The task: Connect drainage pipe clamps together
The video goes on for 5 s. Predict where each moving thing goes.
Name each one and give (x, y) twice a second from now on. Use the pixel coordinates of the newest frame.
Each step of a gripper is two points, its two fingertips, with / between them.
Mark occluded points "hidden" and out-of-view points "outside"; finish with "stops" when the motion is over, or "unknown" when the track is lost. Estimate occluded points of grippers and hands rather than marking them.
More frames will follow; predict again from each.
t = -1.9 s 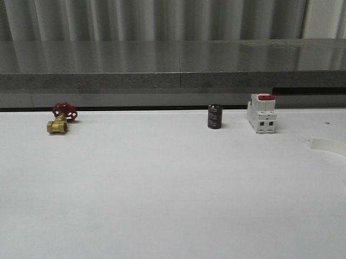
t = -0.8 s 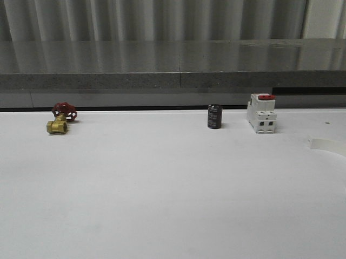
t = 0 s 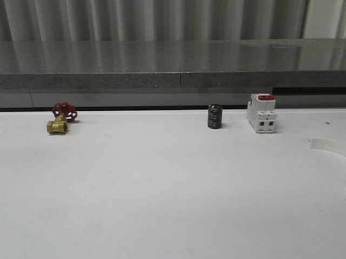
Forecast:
white half-ring pipe clamp: hidden hidden hidden hidden hidden hidden hidden hidden (2, 88) (77, 120) (132, 154)
robot's left gripper: outside outside outside outside outside outside outside outside outside (51, 111)/(63, 109) (111, 162)/(122, 160)

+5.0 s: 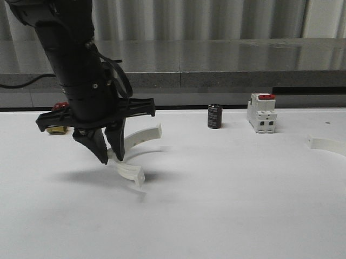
white half-ring pipe clamp: (132, 154) (135, 162) (136, 166) stops
robot's left gripper: (111, 162)/(122, 160) (115, 171)/(126, 169) (109, 175)/(137, 171) (102, 139)/(144, 135) (19, 30)/(63, 25) outside outside outside outside stops

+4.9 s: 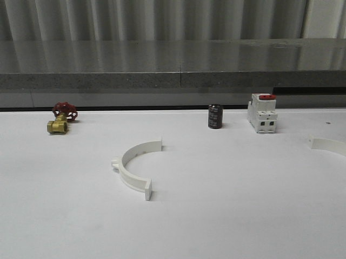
white half-ring pipe clamp: (339, 156) (339, 156) (339, 156) (339, 156) (318, 150) (297, 144) (269, 137) (225, 139) (199, 152) (185, 163) (183, 163)
robot's right gripper: outside outside outside outside outside outside (278, 145)/(292, 147) (236, 131)/(250, 133) (205, 152)/(218, 153) (197, 163)/(210, 164) (194, 163)/(207, 164)

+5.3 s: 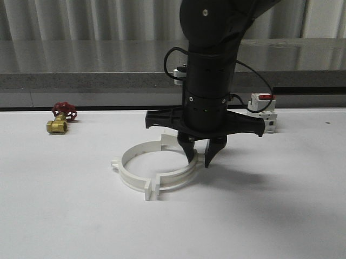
white half-ring pipe clamp: (181, 162) (180, 162) (176, 167) stops
robot's right gripper: (193, 163)/(205, 165) (192, 164)/(205, 165) (188, 168)/(201, 170) (181, 167)/(204, 171) (177, 167)/(210, 169) (177, 125)/(210, 126) (249, 56)/(287, 58) outside outside outside outside

